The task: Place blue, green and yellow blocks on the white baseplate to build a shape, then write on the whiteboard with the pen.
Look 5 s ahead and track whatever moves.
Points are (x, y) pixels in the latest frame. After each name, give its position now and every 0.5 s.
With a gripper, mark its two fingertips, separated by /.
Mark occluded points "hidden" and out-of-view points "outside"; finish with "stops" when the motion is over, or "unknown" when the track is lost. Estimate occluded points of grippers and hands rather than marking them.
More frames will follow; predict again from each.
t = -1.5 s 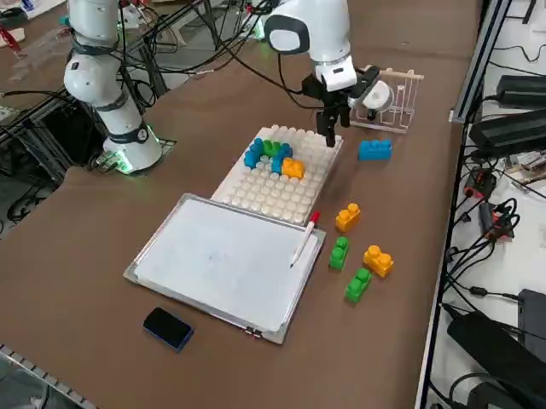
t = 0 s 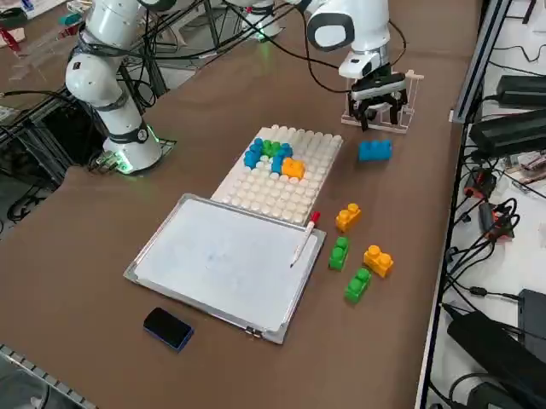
gripper: (364, 130)/(395, 123) (368, 130)/(397, 129) (367, 125)/(395, 126) (363, 133)/(390, 133) (364, 136)/(388, 129) (368, 138)/(381, 127) (371, 148)/(377, 136) (374, 149)/(378, 138) (374, 152)/(377, 141) (373, 156)/(376, 145) (375, 153)/(377, 146)

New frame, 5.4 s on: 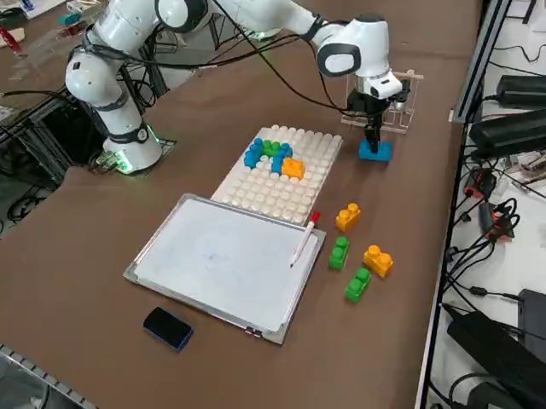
long blue block: (375, 151) (373, 151) (367, 150) (349, 144) (332, 137) (323, 137) (317, 140) (313, 147) (310, 154) stops
gripper: (375, 151)/(377, 145) (374, 150)/(377, 144) (367, 149)/(372, 144) (349, 132)/(359, 128) (326, 132)/(338, 132) (317, 131)/(329, 132) (310, 139)/(321, 139) (308, 144)/(319, 144) (305, 151)/(316, 152) stops

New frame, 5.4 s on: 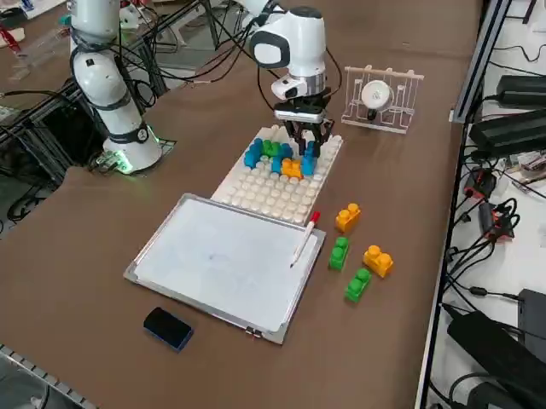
gripper: (304, 155)/(315, 156) (305, 156)/(315, 158) (305, 158)/(316, 160) (305, 160)/(316, 162) (306, 161)/(316, 163) (306, 162)/(316, 164) (305, 162)/(317, 164) (303, 144)/(331, 149) (303, 121)/(335, 121) (299, 121)/(331, 114) (297, 126)/(328, 115)

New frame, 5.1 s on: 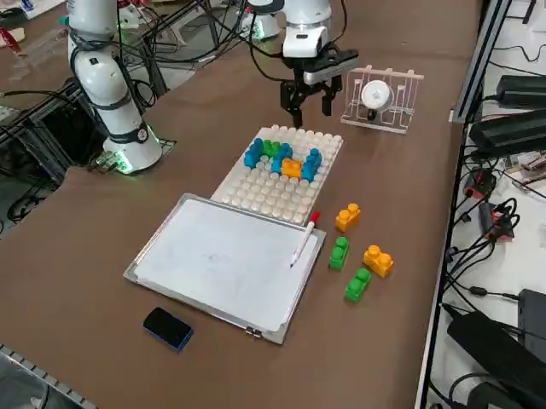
gripper: (297, 127)/(327, 115) (301, 130)/(324, 114) (305, 133)/(326, 118) (305, 146)/(329, 132) (300, 178)/(332, 168) (304, 202)/(336, 201) (306, 208)/(335, 212) (304, 212)/(329, 215) (303, 215)/(326, 219) (302, 218)/(324, 222) (306, 219)/(325, 222)

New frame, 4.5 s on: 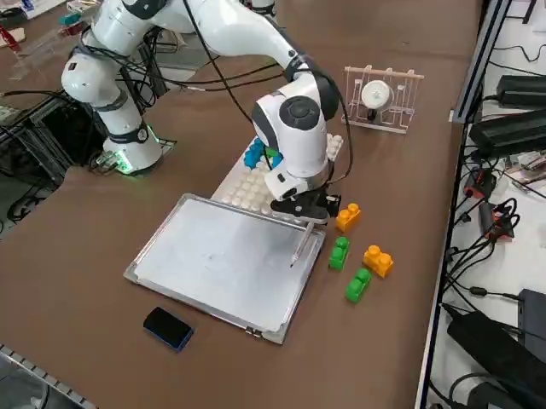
gripper: (302, 218)/(324, 222) (306, 219)/(325, 222) (308, 218)/(327, 222) (308, 220)/(324, 224) (309, 222)/(321, 225) (312, 223)/(318, 224) (317, 219)/(324, 220) (318, 197)/(324, 198) (313, 174)/(320, 174) (281, 171)/(288, 172) (243, 179)/(250, 180)

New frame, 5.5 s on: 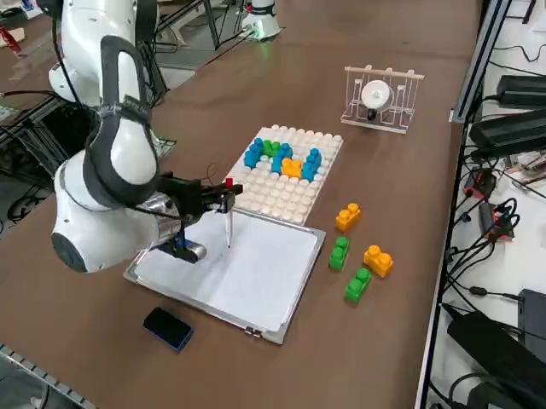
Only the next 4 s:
white pen with red cap: (229, 212) (212, 222) (212, 225) (212, 227) (215, 227) (220, 223) (225, 217) (230, 215) (235, 212)
gripper: (232, 186)/(238, 187) (216, 195)/(222, 197) (215, 202)/(220, 203) (216, 203)/(221, 205) (219, 201)/(224, 203) (225, 197)/(230, 199) (231, 192)/(236, 193) (238, 187)/(243, 188) (240, 187)/(245, 188)

